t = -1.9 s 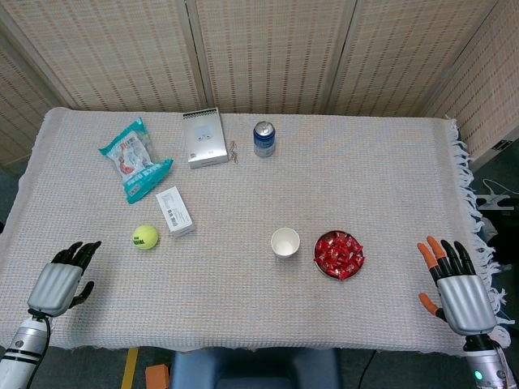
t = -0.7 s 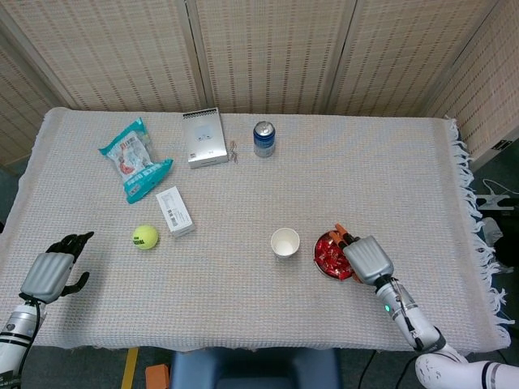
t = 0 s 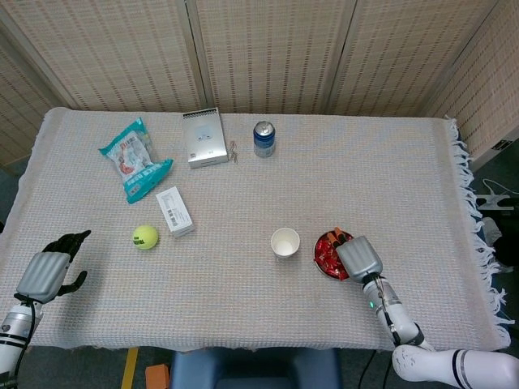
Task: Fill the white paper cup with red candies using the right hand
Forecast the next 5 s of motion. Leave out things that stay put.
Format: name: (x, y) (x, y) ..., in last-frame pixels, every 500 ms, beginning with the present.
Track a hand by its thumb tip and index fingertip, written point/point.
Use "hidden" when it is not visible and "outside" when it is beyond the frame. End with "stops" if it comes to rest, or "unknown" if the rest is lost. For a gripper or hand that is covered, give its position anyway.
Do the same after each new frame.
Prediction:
red wrapped candy: (324, 255) (322, 259) (323, 259) (323, 259) (322, 261) (297, 262) (290, 262) stops
red wrapped candy: (333, 247) hidden hidden hidden hidden hidden (303, 246) (290, 244) (279, 242) (273, 241) (264, 239)
red wrapped candy: hidden hidden hidden (372, 252) (380, 259) stops
red wrapped candy: (346, 240) (348, 240) (351, 240) (360, 244) (369, 248) stops
left robot hand: (85, 271)/(90, 231) (85, 271)/(90, 230) (83, 269)/(89, 230) (81, 268)/(88, 230) (80, 266)/(87, 230) (79, 265)/(87, 229) (78, 264)/(85, 228) (75, 263)/(81, 226) (72, 262)/(78, 225) stops
right robot hand: (345, 271)/(328, 235) (342, 269)/(332, 244) (340, 267)/(334, 250) (339, 265)/(335, 254) (338, 264)/(335, 254) (335, 256)/(330, 246) (313, 247)/(307, 236) (294, 243)/(288, 233) (281, 240)/(277, 231) (280, 240)/(274, 227) (280, 239)/(271, 219)

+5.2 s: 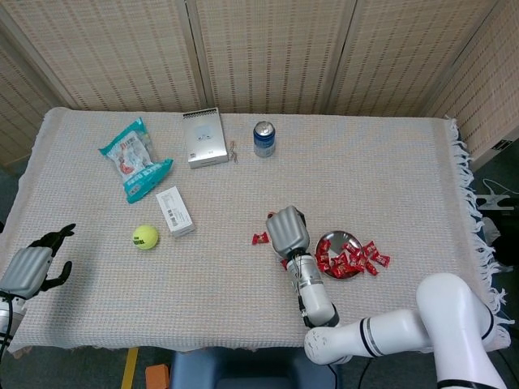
right robot hand: (280, 239)/(270, 216) (273, 239)/(259, 212) (273, 241)/(258, 209) (274, 245)/(258, 214) (284, 249)/(268, 214) (314, 258)/(299, 222) (345, 271)/(333, 238) (349, 270)/(338, 241) (342, 268)/(337, 251) (340, 267)/(336, 254) (337, 266)/(333, 254)

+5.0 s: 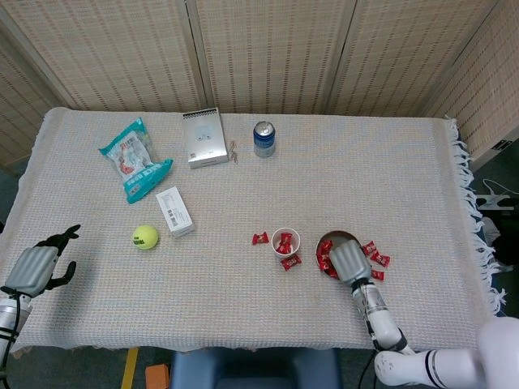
right robot hand: (337, 266)/(333, 254) (336, 262)/(333, 251) (329, 253)/(324, 239) (294, 247)/(285, 230) (282, 250)/(272, 228) (284, 251)/(272, 222) (298, 251)/(282, 214) (341, 268)/(327, 239) (336, 270)/(323, 244) (332, 270)/(319, 248) (332, 270)/(326, 255)

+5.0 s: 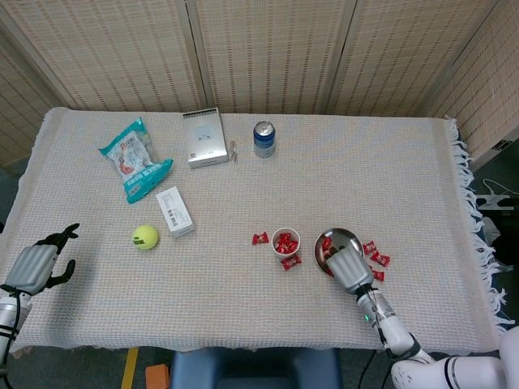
red wrapped candy: (326, 244) (326, 244) (328, 253) (328, 253) hidden hidden hidden hidden (308, 247) stops
right robot hand: (332, 270)/(326, 255) (332, 270)/(328, 257) (333, 271)/(329, 259) (332, 269)/(328, 257) (330, 263)/(325, 252) (306, 250)/(298, 234) (289, 242)/(281, 227) (287, 244)/(275, 217) (300, 246)/(284, 211) (313, 249)/(301, 219) (318, 253)/(311, 230)

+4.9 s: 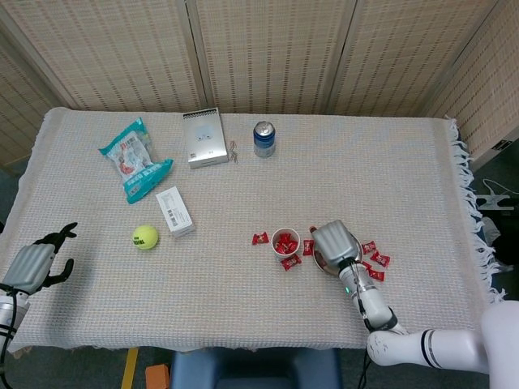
white paper cup: (285, 243) (285, 243) (284, 244) (285, 243) (285, 243) (285, 243) (285, 243) (284, 244) (282, 244) (289, 248) (294, 232)
red wrapped candy: (308, 247) (308, 247) (307, 247) (308, 247) (305, 243) (290, 240) (288, 239) (287, 240) (283, 240) (291, 244) (296, 228)
right robot hand: (319, 253)/(312, 230) (310, 252)/(302, 232) (308, 251)/(301, 235) (309, 250)/(304, 238) (308, 248)/(301, 231) (305, 250)/(293, 219) (312, 250)/(300, 221) (303, 258)/(284, 220) (295, 261)/(272, 221) (298, 259)/(282, 227) (304, 244)/(290, 210)

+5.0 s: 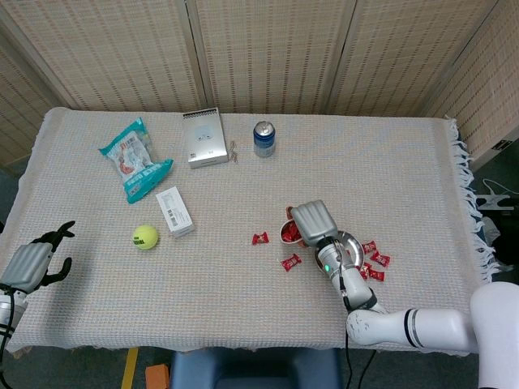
white paper cup: (294, 233) (299, 222) stops
red wrapped candy: (260, 238) (260, 238) (260, 238) (260, 238) (260, 238) hidden hidden hidden (262, 224) (291, 217) (298, 218)
red wrapped candy: (295, 229) (301, 219) (299, 217) hidden (299, 217) (299, 217) (299, 217) (299, 217) (299, 217) (299, 217) hidden
right robot hand: (303, 245)/(289, 211) (310, 236)/(296, 199) (303, 240)/(287, 196) (278, 249)/(259, 214) (268, 248)/(254, 225) (264, 246)/(253, 228) (262, 245)/(254, 232) (261, 243)/(256, 233) (264, 231)/(259, 222) (296, 219)/(291, 210) (301, 224)/(294, 198)

